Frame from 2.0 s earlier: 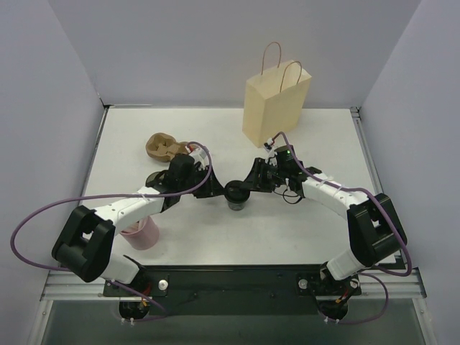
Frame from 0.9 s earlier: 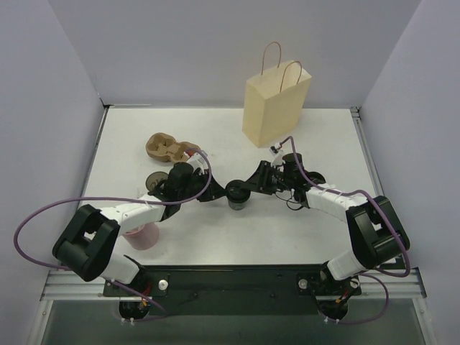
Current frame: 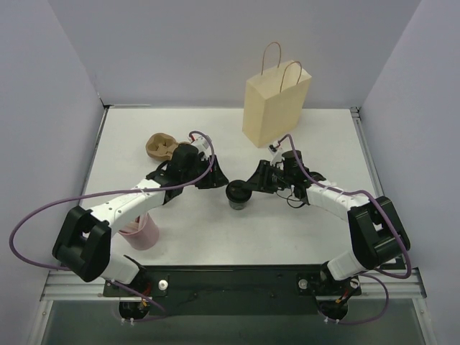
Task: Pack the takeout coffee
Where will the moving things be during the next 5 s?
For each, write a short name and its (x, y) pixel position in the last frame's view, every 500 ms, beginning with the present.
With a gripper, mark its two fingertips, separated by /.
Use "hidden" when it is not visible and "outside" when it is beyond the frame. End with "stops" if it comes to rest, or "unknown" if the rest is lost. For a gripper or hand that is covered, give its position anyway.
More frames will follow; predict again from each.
robot's left gripper: (218, 182)/(229, 181) (224, 188)/(234, 188) (227, 190)/(235, 190) (229, 189)/(236, 189) (229, 189)/(236, 189) (230, 189)/(236, 189) (230, 189)/(237, 189) (231, 188)/(237, 188) (230, 189)/(237, 189) (233, 189)/(239, 189) (235, 188)/(241, 189)
robot's right gripper: (244, 188)/(248, 189) (244, 189)/(249, 189) (245, 189)/(249, 189) (246, 189)/(250, 190) (247, 188)/(251, 189) (248, 188)/(252, 189) (249, 188)/(253, 189) (250, 187)/(254, 189) (250, 187)/(254, 189) (252, 187)/(255, 189) (252, 188)/(259, 190)

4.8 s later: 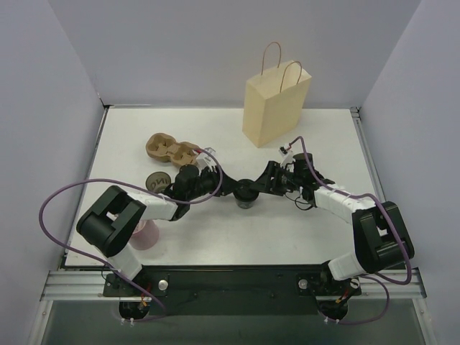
robot's left gripper: (234, 188)/(240, 189) (236, 188)/(242, 188) (236, 186)/(242, 187) (233, 186)/(242, 186) (230, 186)/(240, 185) (225, 193)/(232, 193) (225, 193)/(232, 193) (225, 194)/(233, 194) (227, 193)/(234, 193) stops

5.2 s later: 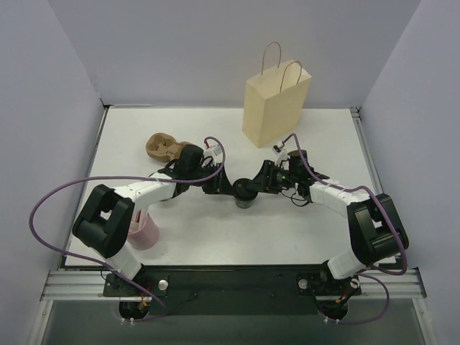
dark coffee cup with black lid: (244, 193) (244, 193) (244, 193) (244, 193) (245, 192) (245, 192) (246, 191) (245, 193) (240, 202) stops
robot's left gripper: (230, 193)/(236, 193) (230, 194)/(235, 193) (224, 192)/(231, 191) (227, 186)/(233, 185) (229, 186)/(234, 186) (229, 189)/(234, 188) (230, 188)/(235, 187) (215, 190)/(224, 189) (218, 189)/(225, 190) (223, 193)/(230, 194) (224, 188)/(230, 190)
robot's right gripper: (248, 189)/(253, 190) (248, 189)/(253, 191) (248, 189)/(253, 190) (248, 189)/(253, 190) (248, 189)/(253, 190) (248, 189)/(253, 190) (251, 189)/(255, 190) (248, 189)/(253, 190) (242, 199)/(247, 198) stops

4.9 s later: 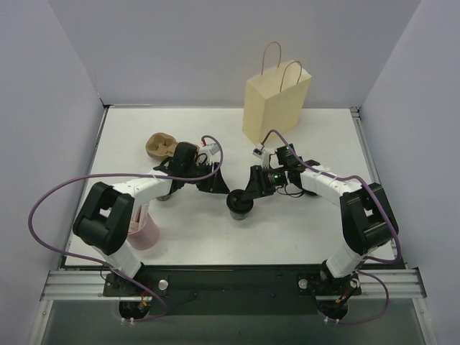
robot's left gripper: (223, 190)/(230, 192) (225, 189)/(231, 190) (226, 192)/(231, 194) (223, 199)/(228, 200) (226, 198)/(231, 198) (217, 189)/(225, 189) (217, 173)/(227, 175) (205, 171)/(220, 178) (186, 179)/(204, 197) stops
robot's right gripper: (242, 200)/(246, 199) (242, 200)/(246, 199) (243, 200)/(247, 200) (244, 200)/(248, 200) (246, 199)/(250, 200) (249, 199)/(253, 200) (249, 193)/(257, 195) (255, 193)/(266, 195) (243, 192)/(265, 188) (237, 198)/(259, 191) (239, 202)/(255, 196)

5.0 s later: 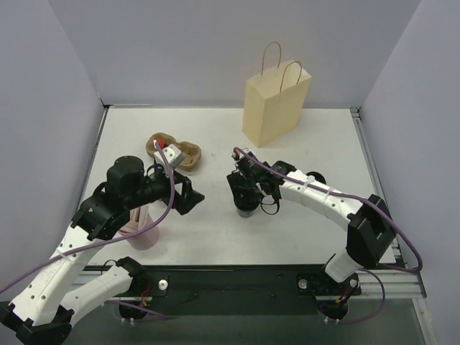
dark coffee cup with black lid: (247, 202) (270, 181) (294, 161) (328, 172) (341, 183) (344, 190) (344, 190) hidden hidden hidden hidden
tan paper bag with handles: (275, 103) (275, 103) (275, 103) (275, 103) (275, 103) (275, 103) (275, 103) (275, 103) (275, 103) (277, 106) (266, 138)
robot's left gripper: (186, 178)/(204, 196) (190, 176)/(209, 191) (197, 170)/(216, 183) (198, 176)/(216, 190) (196, 176)/(215, 190) (192, 173)/(212, 187) (189, 172)/(209, 185) (187, 170)/(208, 183) (188, 170)/(209, 184) (189, 170)/(209, 184) (185, 169)/(206, 183)
robot's right gripper: (239, 202)/(255, 196) (242, 197)/(259, 192) (283, 160)/(300, 162) (323, 154)/(340, 161) (338, 180)/(354, 189) (338, 179)/(359, 192) (310, 145)/(333, 152) (257, 100)/(277, 95) (251, 96)/(266, 89) (257, 99)/(257, 99) (242, 131)/(242, 131)

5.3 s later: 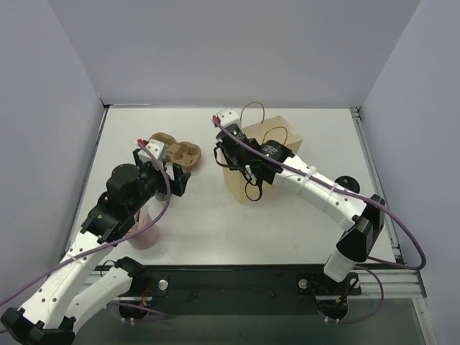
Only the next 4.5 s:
robot's left gripper: (165, 163)/(190, 172) (157, 160)/(183, 166) (156, 162)/(183, 166) (144, 155)/(170, 155) (163, 140)/(184, 146) (161, 138)/(177, 132) (165, 141)/(175, 131) (168, 150)/(177, 141) (168, 154)/(177, 144) (168, 155)/(175, 147)
robot's right gripper: (233, 156)/(233, 156) (228, 153)/(229, 153) (226, 151)/(236, 149) (245, 161)/(259, 156) (255, 201)/(268, 194) (273, 196)/(286, 189) (273, 196)/(287, 190) (275, 194)/(289, 187) stops

